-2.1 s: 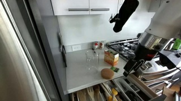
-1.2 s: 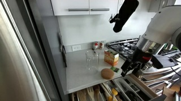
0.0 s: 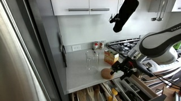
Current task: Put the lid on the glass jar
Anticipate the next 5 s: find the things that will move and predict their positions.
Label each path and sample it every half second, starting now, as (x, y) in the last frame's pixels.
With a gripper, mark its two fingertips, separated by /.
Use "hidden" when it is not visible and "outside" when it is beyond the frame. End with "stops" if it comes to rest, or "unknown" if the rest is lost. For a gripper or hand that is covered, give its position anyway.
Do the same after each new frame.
round cork lid: (107, 74) (107, 74) (107, 74) (107, 74) (107, 74) (107, 74) (107, 74) (107, 74) (107, 73) (107, 67) (108, 59)
gripper: (120, 79)/(111, 75) (121, 79)/(112, 74) (120, 82)/(114, 76) (116, 83)/(111, 76) (116, 82)/(111, 75) (115, 80)/(110, 73) (113, 82)/(109, 74) (110, 80)/(107, 72) (109, 79)/(108, 74) (109, 72)/(108, 68) (109, 63)/(109, 59)

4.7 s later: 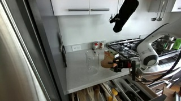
round cork lid: (107, 63) (109, 56) (107, 52) (104, 49) (101, 48) (97, 47) (95, 47) (94, 48) (92, 49) (92, 49) (92, 50)
gripper: (108, 68)/(108, 64) (110, 60)/(110, 56) (112, 55)/(112, 51) (106, 54)/(105, 50) (102, 54)/(102, 50) (101, 53)/(100, 49) (97, 51)/(96, 47) (97, 51)/(95, 48) (96, 53)/(94, 50) stops

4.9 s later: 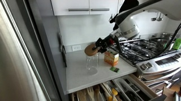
gripper: (95, 53)/(93, 50) (95, 53)/(93, 50) (98, 53)/(93, 48) (99, 50)/(94, 45) (100, 46)/(94, 42) (99, 45)/(94, 41) (97, 45)/(93, 43) (94, 46)/(93, 46) (94, 44)/(94, 44) (95, 46)/(95, 46) (96, 46)/(96, 46)

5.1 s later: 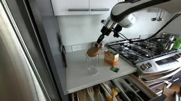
gripper: (96, 47)/(96, 47) (95, 46)/(95, 46) (96, 46)/(96, 46) (98, 47)/(98, 48) (99, 45)/(99, 45) (101, 48)/(101, 48) (100, 51)/(100, 51) (100, 53)/(100, 53) (99, 54)/(99, 54) (100, 53)/(100, 52) (99, 47)/(99, 47)

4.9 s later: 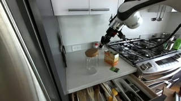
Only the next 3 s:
gripper: (100, 48)/(100, 48) (98, 50)/(98, 50) (97, 52)/(97, 52) (97, 48)/(96, 48) (104, 42)/(101, 41) (111, 37)/(108, 36) (117, 34)/(115, 32)

